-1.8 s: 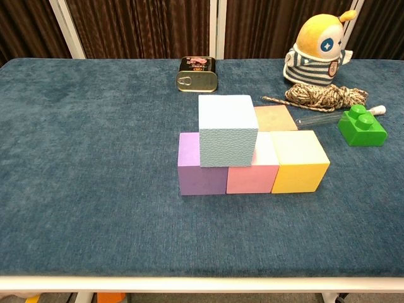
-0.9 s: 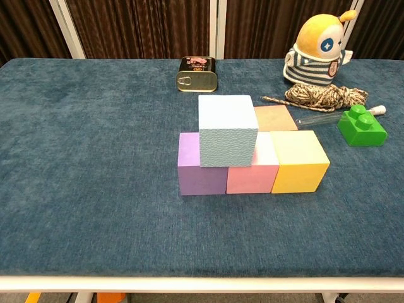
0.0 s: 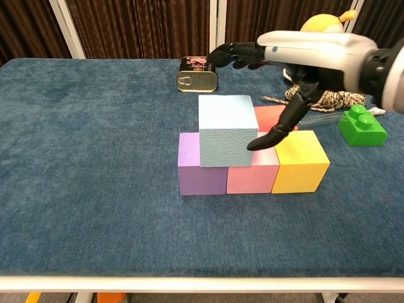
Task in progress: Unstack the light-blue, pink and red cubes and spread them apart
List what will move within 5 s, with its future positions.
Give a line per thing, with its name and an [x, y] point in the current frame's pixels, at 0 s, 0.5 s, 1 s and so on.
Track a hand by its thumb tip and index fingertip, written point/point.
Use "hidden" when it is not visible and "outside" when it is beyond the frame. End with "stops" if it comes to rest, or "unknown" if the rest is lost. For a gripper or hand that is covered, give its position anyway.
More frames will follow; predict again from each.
light-blue cube: [228, 131] [239, 108] [304, 93] [391, 91] hidden hidden hidden hidden hidden hidden hidden
right robot hand: [248, 148]/[208, 60] [248, 122]/[218, 35] [248, 106]/[224, 20] outside outside outside [347, 150]/[301, 63] [306, 159]/[259, 80] [260, 174]/[215, 100] [254, 174]/[213, 101] [257, 165]/[215, 89]

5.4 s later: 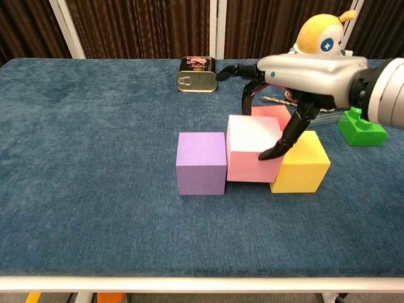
pink cube: [254, 148] [247, 90] [209, 66] [170, 79] [163, 89] [167, 93] stops
left robot hand: outside outside outside outside outside outside outside [92, 103]/[146, 36] [156, 100]/[220, 48] [196, 108]/[267, 67] [234, 119]/[311, 88]
right robot hand: [259, 158]/[217, 79] [252, 96]/[218, 20] [210, 70]/[186, 0] [170, 67]/[154, 1] outside outside outside outside outside outside outside

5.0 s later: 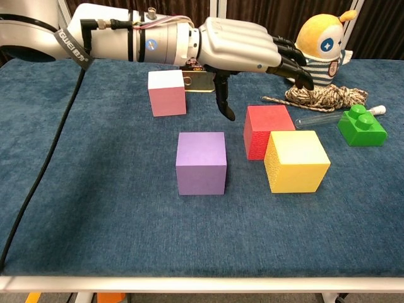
red cube: [269, 132] [269, 132] [269, 132] [266, 132] [251, 127] [223, 98] [156, 55] [84, 49] [71, 84] [76, 100] [76, 100]
left robot hand: [234, 119]/[311, 88] [244, 127]/[320, 101] [240, 138]/[315, 118] [235, 143]/[306, 125] [231, 134]/[294, 119] [204, 107]/[264, 88] [140, 68]/[192, 36] [74, 63]/[109, 22] [60, 91]/[87, 53] [61, 100]/[87, 59] outside

